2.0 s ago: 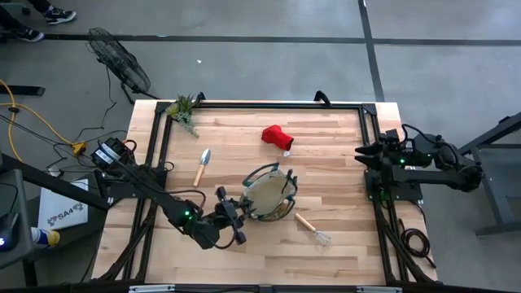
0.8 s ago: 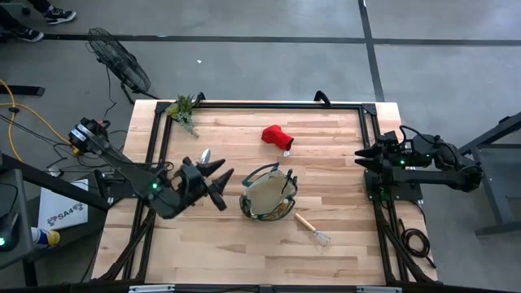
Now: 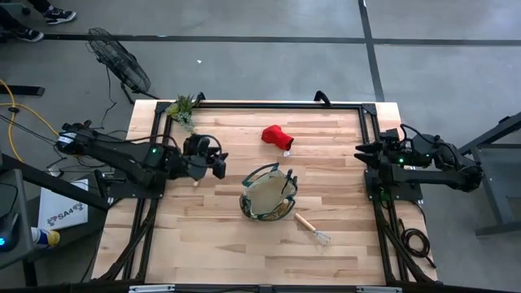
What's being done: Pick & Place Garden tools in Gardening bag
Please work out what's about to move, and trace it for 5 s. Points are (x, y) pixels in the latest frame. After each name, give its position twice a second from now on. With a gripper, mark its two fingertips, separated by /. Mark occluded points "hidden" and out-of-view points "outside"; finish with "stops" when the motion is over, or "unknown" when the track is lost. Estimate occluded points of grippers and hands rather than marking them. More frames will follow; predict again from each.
small trowel with wooden handle: (202, 168) (202, 168) (202, 168) (202, 168) (202, 168) (202, 168) hidden (235, 123) (249, 126) (273, 132) (277, 135)
robot's left gripper: (220, 148)/(228, 153) (198, 149)/(207, 152) (187, 166)/(197, 169) (190, 176)/(199, 178) (192, 180)/(200, 183) (194, 184)/(197, 185) (195, 178)/(198, 180) (208, 139)/(210, 142) (231, 124)/(232, 128) (253, 126)/(254, 130) (253, 125)/(253, 128)
robot's right gripper: (353, 155)/(354, 149) (344, 157)/(347, 150) (340, 159)/(344, 152) (341, 159)/(344, 152) (341, 157)/(344, 151) (341, 157)/(344, 151) (341, 158)/(344, 152) (339, 157)/(340, 152) (339, 164)/(340, 159) (342, 166)/(339, 161) (345, 152)/(340, 144)

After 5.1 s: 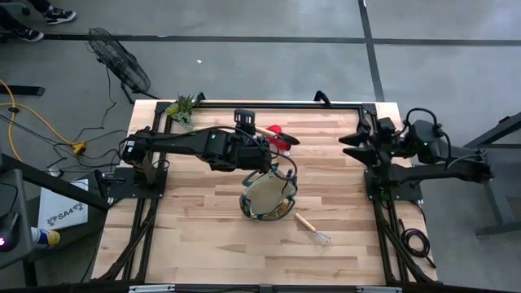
small trowel with wooden handle: (277, 135) (274, 142) (269, 149) (265, 151) (265, 151) (265, 151) (265, 151) (267, 151) stops
robot's right gripper: (341, 151)/(337, 141) (315, 139)/(317, 129) (308, 147)/(311, 138) (309, 148)/(311, 138) (309, 147)/(311, 138) (300, 150)/(302, 139) (274, 160)/(276, 148) (263, 153)/(266, 143) (260, 155)/(262, 145) (260, 152)/(262, 146) (263, 152)/(264, 149)

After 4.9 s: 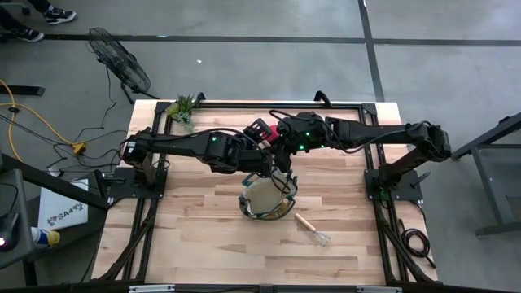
small trowel with wooden handle: (270, 151) (268, 146) (285, 136) (302, 126) (309, 126) (304, 135) (304, 139) (305, 140) (297, 156) (286, 182) (278, 199)
robot's left gripper: (255, 128)/(253, 130) (254, 116)/(247, 124) (234, 114)/(237, 127) (268, 116)/(273, 132) (297, 116)/(301, 132) (308, 119)/(312, 135) (309, 129)/(311, 136) (308, 130)/(310, 134) (303, 132)/(305, 137) (292, 163)/(294, 168) (278, 207)/(279, 212)
robot's right gripper: (263, 152)/(264, 149) (266, 153)/(266, 150) (288, 137)/(290, 134) (298, 128)/(298, 125) (303, 130)/(303, 125) (296, 145)/(295, 140) (301, 146)/(300, 142) (301, 148)/(301, 144) (310, 166)/(306, 147) (333, 168)/(327, 150) (339, 168)/(333, 151)

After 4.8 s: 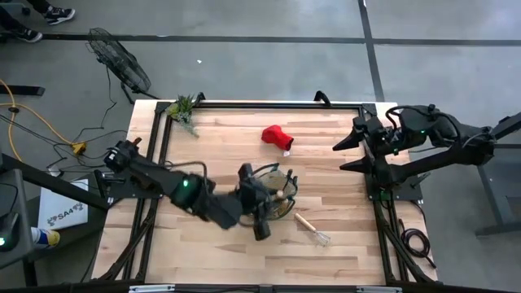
small trowel with wooden handle: (278, 198) (278, 202) (277, 206) (276, 209) (276, 210) (275, 210) (271, 210) (268, 210) stops
robot's left gripper: (284, 190)/(286, 195) (267, 226)/(268, 231) (281, 211)/(282, 215) (281, 209)/(282, 214) (284, 212)/(285, 217) (279, 210)/(280, 214) (276, 207)/(277, 211) (272, 204)/(274, 211) (271, 203)/(273, 211) (266, 193)/(269, 202) (259, 167)/(262, 174)
robot's right gripper: (339, 168)/(332, 151) (339, 168)/(333, 152) (333, 173)/(327, 158) (335, 183)/(328, 167) (336, 184)/(328, 168) (336, 184)/(328, 168) (336, 184)/(328, 168) (336, 184)/(328, 168) (336, 184)/(329, 168) (338, 184)/(331, 169) (340, 186)/(336, 172)

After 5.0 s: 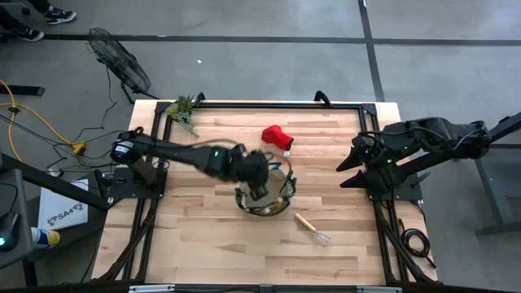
red gardening glove: (278, 138) (278, 138) (278, 138) (278, 138) (278, 138) (278, 138) (276, 138) (271, 137) (269, 141) (268, 160) (267, 173)
robot's left gripper: (259, 167)/(262, 174) (268, 156)/(268, 165) (275, 160)/(271, 168) (272, 148)/(270, 156) (267, 125)/(265, 134) (275, 127)/(268, 140) (272, 130)/(269, 142) (264, 135)/(264, 136) (265, 137)/(265, 138) (262, 162)/(262, 163) (260, 178)/(261, 179)
robot's right gripper: (340, 186)/(336, 172) (341, 185)/(339, 170) (326, 184)/(332, 176) (324, 189)/(330, 184) (321, 190)/(328, 185) (320, 189)/(328, 185) (320, 189)/(328, 185) (321, 189)/(328, 185) (321, 190)/(327, 185) (324, 200)/(329, 192) (328, 206)/(331, 194)

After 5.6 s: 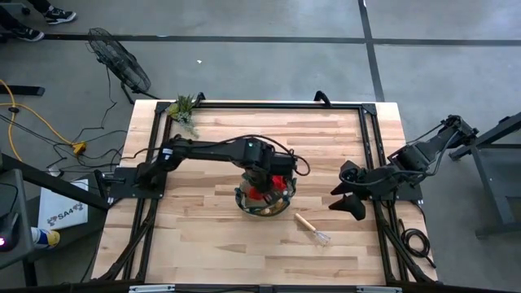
robot's left gripper: (260, 186)/(261, 187) (258, 187)/(259, 190) (256, 184)/(261, 192) (255, 183)/(263, 194) (257, 171)/(264, 183) (262, 161)/(262, 175) (273, 155)/(270, 169) (284, 161)/(275, 173) (283, 168)/(274, 178) (286, 170)/(279, 179) (284, 174)/(282, 177)

